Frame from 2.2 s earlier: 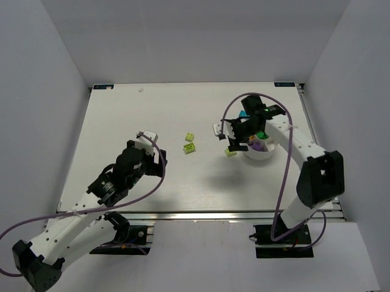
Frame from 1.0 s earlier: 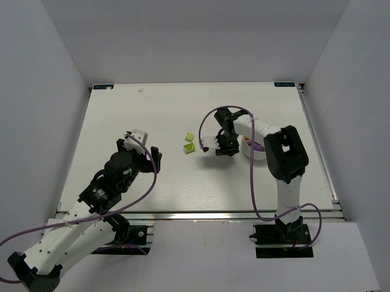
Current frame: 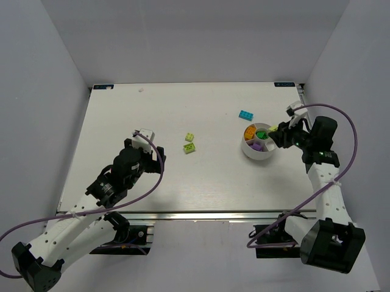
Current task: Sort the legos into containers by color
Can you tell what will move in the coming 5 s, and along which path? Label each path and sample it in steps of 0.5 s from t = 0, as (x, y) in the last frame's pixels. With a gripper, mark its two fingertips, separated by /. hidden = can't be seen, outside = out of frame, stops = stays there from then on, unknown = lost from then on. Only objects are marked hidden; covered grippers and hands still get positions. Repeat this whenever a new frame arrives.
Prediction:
lime green lego brick: (274, 129) (273, 136) (271, 145) (271, 145) (271, 145) (271, 145) (271, 145) hidden hidden hidden hidden
lime green lego brick: (190, 148) (190, 148) (190, 148) (190, 148) (190, 148) (190, 148) (190, 149) (213, 155) (228, 159) hidden hidden
robot's left gripper: (145, 150)/(165, 156) (147, 151)/(166, 157) (161, 152)/(178, 156) (188, 137)/(202, 137) (183, 141)/(196, 149) (187, 142)/(195, 149) (188, 146)/(193, 150) (215, 155)/(218, 160) (237, 158)/(240, 165) (241, 152)/(243, 159) (243, 150)/(245, 157)
robot's right gripper: (269, 133)/(275, 129) (270, 140)/(276, 137) (269, 141)/(277, 136) (273, 133)/(282, 126) (267, 142)/(277, 134) (267, 142)/(277, 134) (267, 143)/(276, 136) (258, 147)/(258, 147) (246, 150)/(250, 148) (240, 152)/(250, 148) (241, 152)/(244, 151)

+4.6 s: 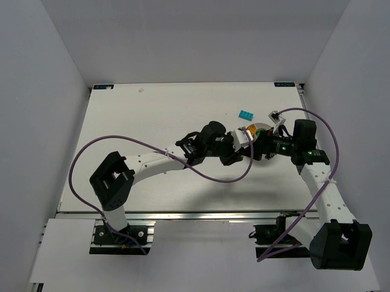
lime green lego brick: hidden hidden hidden (255, 145) (269, 141) (274, 141) (273, 142) (272, 143) (272, 143) (272, 143) hidden
small lime green lego brick: hidden (190, 137) (190, 137) hidden hidden hidden hidden (190, 137) (190, 137) (190, 138) (214, 135)
robot's left gripper: (240, 152)/(243, 159) (243, 150)/(245, 157) (245, 150)/(248, 157) (238, 134)/(247, 152) (201, 130)/(215, 140) (181, 127)/(198, 132) (183, 129)/(200, 135) (186, 126)/(200, 131) (185, 132)/(197, 136) (188, 135)/(194, 137) (213, 132)/(217, 138)
robot's right gripper: (241, 152)/(248, 149) (240, 152)/(244, 151) (242, 152)/(242, 152) (247, 146)/(249, 145) (272, 136)/(275, 136) (280, 136)/(283, 136) (274, 139)/(280, 141) (281, 132)/(283, 132) (266, 137)/(277, 132) (266, 138)/(278, 134) (254, 143)/(256, 142)

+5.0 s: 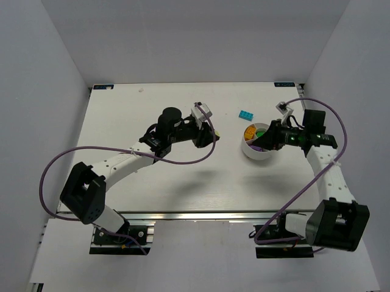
small lime green lego brick: (216, 134) hidden hidden hidden (268, 137) (278, 141) (276, 142) (274, 140) (274, 139) hidden hidden
robot's left gripper: (215, 132)/(219, 138) (233, 142)/(235, 149) (241, 141)/(243, 148) (233, 130)/(241, 147) (192, 129)/(210, 140) (158, 148)/(178, 154) (155, 148)/(176, 154) (153, 151)/(173, 155) (130, 158)/(149, 154) (116, 168)/(131, 156) (116, 172)/(129, 161)
robot's right gripper: (252, 142)/(255, 142) (235, 143)/(239, 143) (234, 144)/(235, 145) (239, 143)/(241, 143) (269, 135)/(273, 135) (276, 136)/(281, 137) (273, 138)/(277, 140) (272, 135)/(280, 137) (268, 126)/(278, 120) (261, 135)/(263, 134) (261, 136)/(264, 134)

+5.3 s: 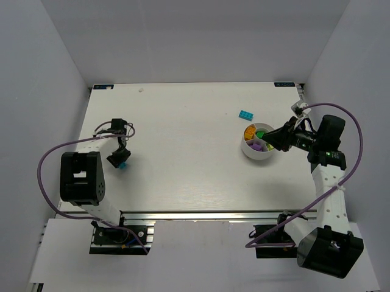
small cyan lego brick: (122, 165) (171, 143) (219, 113) (249, 113) (251, 118) (245, 120) (242, 122) (243, 123) (243, 122) (250, 119) hidden
robot's left gripper: (117, 166)/(122, 162) (152, 142)/(157, 139) (224, 107)/(229, 108) (249, 112)/(253, 112) (254, 119)/(258, 120) (243, 108)/(247, 107) (241, 121)/(245, 119) (243, 122)/(246, 120) (242, 121)/(246, 119) (225, 108)/(234, 103) (192, 122)/(204, 123)
robot's right gripper: (262, 136)/(265, 134) (274, 131)/(274, 131) (286, 129)/(286, 129) (285, 131)/(286, 131) (271, 136)/(280, 129) (258, 132)/(265, 114) (246, 132)/(251, 114) (238, 129)/(243, 112) (239, 124)/(241, 118) (249, 121)/(252, 116) (270, 119)/(274, 115)

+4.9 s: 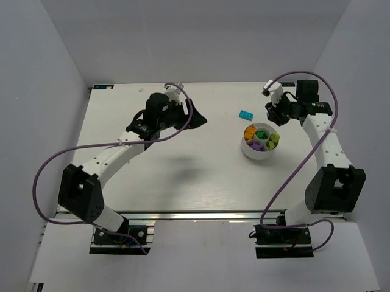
long cyan lego brick: (246, 115) (246, 115) (246, 115) (246, 115) (246, 115) (246, 115) (246, 115) (248, 109) (258, 104) (270, 113) (270, 125)
robot's left gripper: (194, 121)/(206, 120) (183, 133)/(196, 137) (183, 133)/(196, 138) (183, 133)/(196, 138) (180, 133)/(193, 138) stops
robot's right gripper: (269, 118)/(272, 114) (269, 125)/(272, 121) (267, 127)/(270, 123) (266, 125)/(271, 120) (249, 104)/(258, 95) (239, 119)/(249, 109) (239, 120)/(247, 111) (242, 118)/(246, 114) (256, 87)/(261, 83) (269, 117)/(273, 114) (264, 127)/(269, 125)

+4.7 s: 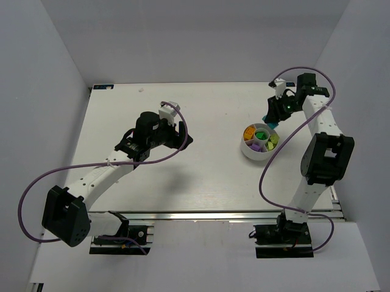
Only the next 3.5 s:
long cyan lego brick: (270, 122) (269, 128) (266, 130) stops
robot's left gripper: (179, 134)/(192, 139) (179, 134)/(192, 139) (179, 134)/(193, 140) (179, 134)/(192, 140) (171, 141)/(187, 149) (153, 103)/(174, 103) (154, 119)/(175, 117) unknown
robot's right gripper: (266, 121)/(270, 119) (264, 127)/(269, 124) (259, 128)/(268, 123) (270, 110)/(286, 102) (273, 124)/(291, 119) (278, 121)/(298, 114) (280, 132)/(300, 126) unknown

